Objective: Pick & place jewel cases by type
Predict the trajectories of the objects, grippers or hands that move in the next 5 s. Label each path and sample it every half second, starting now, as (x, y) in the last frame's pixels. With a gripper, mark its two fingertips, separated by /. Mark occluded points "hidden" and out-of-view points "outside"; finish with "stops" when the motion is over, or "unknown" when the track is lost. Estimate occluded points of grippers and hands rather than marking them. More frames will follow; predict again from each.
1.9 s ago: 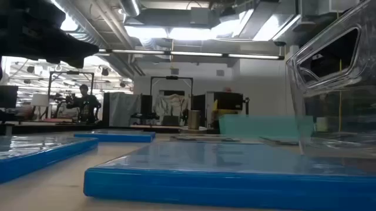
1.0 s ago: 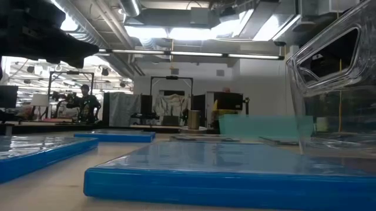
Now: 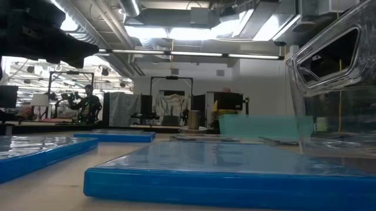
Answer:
robot's left gripper: (99, 51)/(98, 51) (99, 51)/(99, 51) (103, 45)/(103, 44) outside outside (88, 53)/(92, 50) (92, 96)/(101, 88) (90, 116)/(100, 109) (88, 124)/(99, 119) (93, 137)/(104, 132) (106, 128)/(117, 122)
robot's right gripper: (307, 42)/(306, 43) (303, 21)/(302, 23) (286, 5)/(285, 6) outside (176, 22)/(177, 23) (169, 80)/(169, 80) (169, 117)/(169, 117) (163, 122)/(163, 122) (159, 132)/(159, 132) (157, 134)/(157, 134) (157, 134)/(157, 134)

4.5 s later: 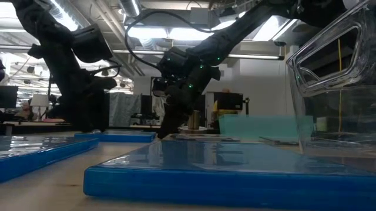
blue Blu-ray case: (116, 136) (116, 129) (117, 121) (120, 111) (130, 86) (135, 56) (139, 43) (152, 21) (163, 4) hidden hidden
robot's left gripper: (93, 137)/(104, 132) (106, 128)/(117, 122) (122, 105)/(131, 94) (119, 111)/(124, 105) (130, 83)/(131, 81) (132, 46)/(132, 45) (135, 37)/(135, 36) (152, 9)/(152, 8) outside outside outside
robot's right gripper: (157, 134)/(157, 134) (157, 134)/(157, 134) (153, 133)/(153, 133) (155, 132)/(155, 132) (163, 98)/(163, 98) (180, 61)/(181, 61) (204, 27)/(204, 27) (217, 3)/(217, 3) stops

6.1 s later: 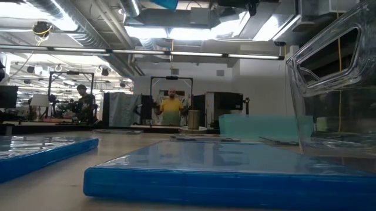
blue Blu-ray case: (165, 1) hidden hidden (156, 4) (162, 21) (164, 27) (166, 27) (180, 35) (221, 56) (236, 74) (251, 91)
robot's left gripper: outside outside outside outside (160, 18)/(160, 16) (163, 17)/(163, 16) (163, 17)/(163, 15) (144, 17)/(144, 9) (129, 20)/(131, 14) (129, 22)/(130, 17) (128, 23)/(130, 19)
robot's right gripper: (217, 1)/(217, 2) outside outside outside outside/(198, 5) (183, 11)/(183, 25) (182, 11)/(182, 14) (192, 20)/(192, 23) (228, 39)/(229, 41) (260, 48)/(262, 49) (256, 78)/(257, 80)

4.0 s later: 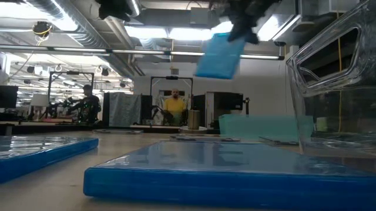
blue Blu-ray case: (221, 56) (236, 74) (251, 91) (253, 105) (251, 114) (250, 118) (257, 129) (260, 133) stops
blue Blu-ray case: (31, 152) (31, 152) (31, 152) (31, 152) (31, 152) (31, 152) (31, 152) (31, 152) (31, 152) (72, 146) (103, 138)
robot's left gripper: (129, 20)/(131, 14) (129, 22)/(130, 17) (128, 23)/(130, 19) (131, 29)/(133, 24) (133, 33)/(135, 28) (133, 33)/(135, 28) (110, 45)/(109, 38) (47, 57)/(47, 57) (17, 109)/(17, 109) (63, 148)/(63, 148) (87, 136)/(87, 136)
robot's right gripper: (228, 39)/(229, 41) (260, 48)/(262, 49) (256, 78)/(257, 80) (258, 93)/(260, 94) (250, 99)/(253, 101) (253, 86)/(260, 91) (238, 51)/(243, 54) (218, 62)/(218, 62) (215, 58)/(215, 58) (215, 59)/(215, 59) (209, 74)/(209, 74)

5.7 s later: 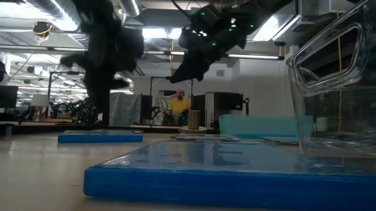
blue Blu-ray case: (100, 137) (100, 137) (100, 137) (105, 137) (114, 137) (122, 137) stops
clear CD jewel case: (204, 138) (204, 138) (204, 138) (204, 138) (204, 138) (204, 138) (204, 138) (203, 138) (201, 138) (212, 138) (214, 138)
robot's left gripper: (100, 106)/(100, 106) (82, 83)/(83, 81) (63, 121)/(77, 110) (61, 140)/(79, 130) (86, 140)/(103, 129) (94, 142)/(110, 131) stops
robot's right gripper: (169, 79)/(169, 79) (164, 109)/(164, 109) (154, 122)/(154, 122) (153, 127)/(153, 127) (151, 126)/(151, 126) (148, 112)/(148, 112) (166, 123)/(166, 123) (166, 131)/(166, 131) (164, 128)/(164, 128) (177, 131)/(177, 131) (166, 109)/(166, 109)

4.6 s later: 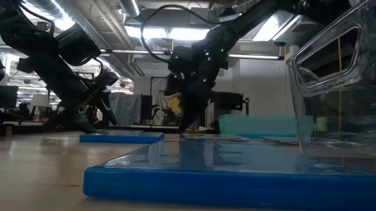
blue Blu-ray case: (122, 137) (121, 137) (121, 137) (120, 137) (123, 136) (125, 132) (125, 130) (122, 134) (113, 137) stops
robot's left gripper: (94, 142)/(109, 131) (94, 142)/(109, 131) (95, 142)/(110, 130) (103, 136)/(118, 124) (107, 129)/(120, 116) (107, 123)/(121, 110) (108, 120)/(121, 106) (133, 85)/(142, 69) (126, 104)/(137, 90) (80, 126)/(96, 116) (53, 142)/(76, 134)
robot's right gripper: (178, 126)/(177, 126) (166, 116)/(166, 116) (167, 136)/(167, 136) (161, 136)/(161, 136) (161, 141)/(161, 141) (161, 141)/(161, 141) (162, 140)/(162, 140) (159, 139)/(159, 139) (159, 139)/(159, 139) stops

